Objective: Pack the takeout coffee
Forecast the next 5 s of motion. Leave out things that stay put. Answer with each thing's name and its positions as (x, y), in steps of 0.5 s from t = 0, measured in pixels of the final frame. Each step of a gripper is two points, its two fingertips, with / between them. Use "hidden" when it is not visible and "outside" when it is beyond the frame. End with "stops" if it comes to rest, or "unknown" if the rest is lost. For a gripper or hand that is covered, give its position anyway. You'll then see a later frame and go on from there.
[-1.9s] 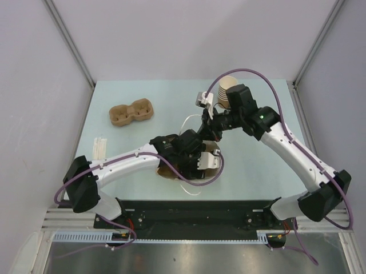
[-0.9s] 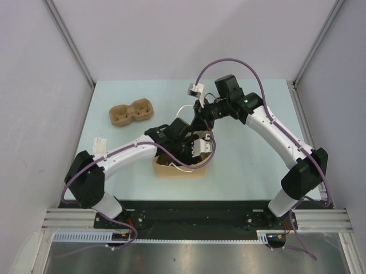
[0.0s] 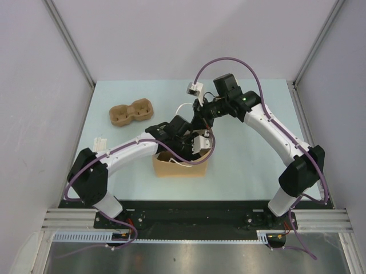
brown paper bag: (181, 154) (181, 154) (181, 153) (181, 153) (182, 154) (182, 155) (181, 155) (181, 155) (183, 150) (189, 137) (194, 131)
coffee cup with black lid: hidden hidden hidden hidden hidden (193, 161) (193, 161) (193, 161) (195, 158) (201, 147) (205, 140)
robot's left gripper: (191, 153)/(193, 169) (189, 151)/(191, 170) (187, 150)/(190, 169) (187, 149)/(189, 168) (187, 149)/(190, 168) (188, 145)/(190, 165) (188, 139)/(191, 160) (186, 127)/(192, 147) (176, 109)/(186, 127) (146, 95)/(161, 105) (118, 121)/(134, 122)
robot's right gripper: (188, 129)/(188, 129) (188, 129)/(188, 129) (187, 129)/(187, 129) (187, 126)/(187, 126) (188, 127)/(188, 127) (188, 128)/(188, 128) (188, 128)/(188, 128) (188, 129)/(188, 129) (191, 125)/(191, 125) (198, 113)/(198, 113) (204, 108)/(204, 108)

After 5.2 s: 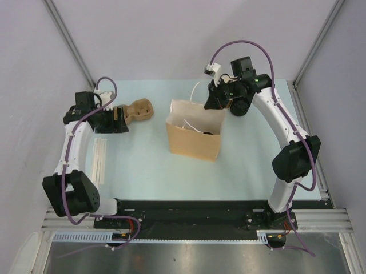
white wrapped straw: (95, 162) (95, 162) (95, 162) (95, 162) (95, 162) (95, 162) (95, 162) (95, 160) (95, 135) (141, 76) (175, 74)
robot's left gripper: (113, 130)/(128, 130) (101, 148)/(112, 147) (96, 151)/(104, 151) (88, 164)/(93, 164) (92, 167)/(96, 167) (92, 163)/(95, 163) (94, 164)/(95, 163) (96, 160)/(96, 160) (96, 140)/(96, 140) (138, 78)/(138, 78) (193, 73)/(193, 73)
robot's right gripper: (205, 107)/(205, 107) (204, 106)/(208, 100) (202, 96)/(212, 81) (206, 86)/(218, 70) (202, 89)/(215, 72) (202, 89)/(215, 72) (203, 87)/(216, 70) (203, 87)/(216, 70) (205, 85)/(219, 68) (209, 76)/(224, 62) (226, 80)/(244, 66)

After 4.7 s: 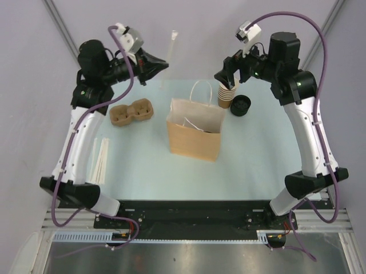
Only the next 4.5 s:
white wrapped straw: (168, 60) (180, 84) (192, 108) (191, 112) (188, 117) (186, 119) hidden hidden hidden hidden
robot's left gripper: (168, 64)/(168, 64) (198, 87)/(198, 87) (195, 110)/(195, 110) (192, 113)/(192, 113) (190, 114)/(190, 114) (189, 114)/(190, 118) (188, 88)/(190, 94) (131, 82)/(145, 89) (130, 135)/(146, 140) (121, 136)/(140, 143)
robot's right gripper: (216, 75)/(232, 60) (234, 86)/(253, 75) (235, 88)/(253, 77) (234, 88)/(252, 78) (234, 89)/(252, 78) (234, 88)/(252, 78) (234, 89)/(251, 79) (245, 95)/(262, 92) (249, 125)/(266, 124) (257, 135)/(276, 132)

